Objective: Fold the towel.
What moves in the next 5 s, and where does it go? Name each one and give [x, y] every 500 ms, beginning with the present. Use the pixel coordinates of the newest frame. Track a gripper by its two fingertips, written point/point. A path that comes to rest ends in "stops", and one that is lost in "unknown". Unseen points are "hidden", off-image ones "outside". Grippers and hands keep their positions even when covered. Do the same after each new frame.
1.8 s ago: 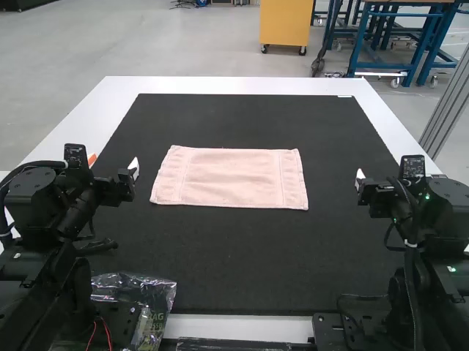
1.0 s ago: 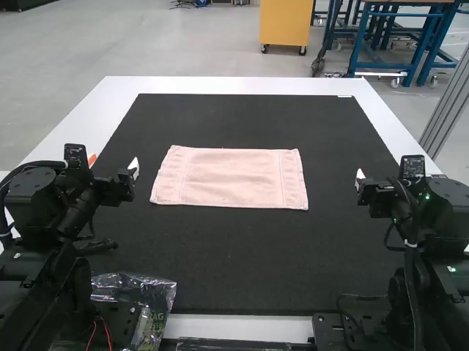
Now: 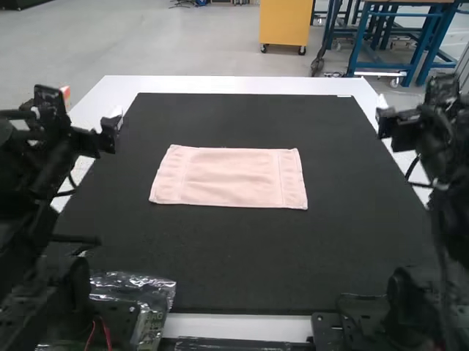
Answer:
pink towel: [230, 177] [230, 177] [230, 177] [230, 177] [230, 177] [230, 177] [230, 176] [231, 174] [232, 173] [232, 180] [232, 187]
robot's left gripper: [71, 96]/[119, 105] [121, 131]/[152, 129] [127, 160]/[155, 155] [132, 156]/[159, 157] [145, 155]/[170, 158] [154, 158]/[178, 162] [158, 156]/[174, 158] [170, 155]/[170, 155] [166, 143]/[166, 143] [161, 158]/[161, 158] [158, 176]/[158, 176]
robot's right gripper: [383, 96]/[435, 82] [334, 149]/[365, 149] [327, 139]/[358, 138] [303, 153]/[329, 152] [294, 157]/[318, 155] [287, 159]/[310, 157] [293, 159]/[303, 158] [301, 158]/[301, 158] [305, 139]/[305, 139] [308, 156]/[308, 156] [310, 174]/[311, 174]

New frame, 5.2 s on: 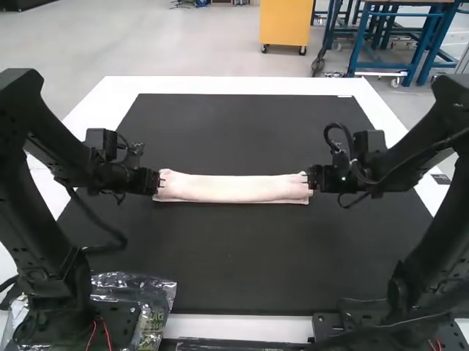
pink towel: [232, 188] [231, 188] [231, 188] [248, 185] [261, 182] [243, 184] [233, 184] stops
robot's left gripper: [148, 183]/[167, 184] [121, 169]/[148, 165] [121, 165]/[147, 160] [122, 165]/[148, 160] [122, 164]/[148, 159] [121, 160]/[147, 157] [122, 168]/[149, 165] [122, 167]/[149, 165] [123, 167]/[149, 165] [124, 167]/[149, 165] [121, 153]/[147, 149]
robot's right gripper: [300, 178]/[321, 175] [296, 174]/[319, 172] [294, 187]/[306, 186] [332, 186]/[332, 186] [303, 162]/[304, 162] [245, 169]/[245, 169] [218, 172]/[218, 172] [184, 157]/[197, 157] [206, 152]/[206, 152] [212, 185]/[212, 185] [219, 161]/[219, 161]

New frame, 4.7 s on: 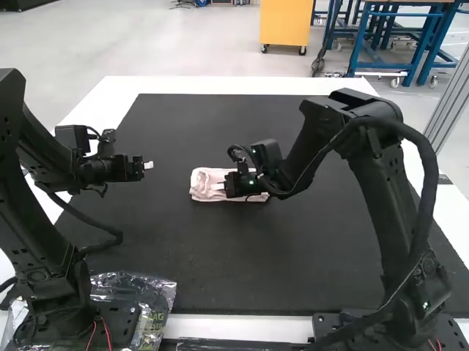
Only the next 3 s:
robot's left gripper: [124, 166]/[150, 164] [121, 117]/[148, 113] [107, 12]/[142, 9] outside/[54, 8] [40, 77]/[93, 81] [68, 147]/[114, 149] [72, 160]/[115, 158]
robot's right gripper: [212, 185]/[212, 185] [233, 87]/[246, 90] outside outside [390, 92]/[444, 87] [365, 152]/[409, 148] [362, 171]/[404, 166]

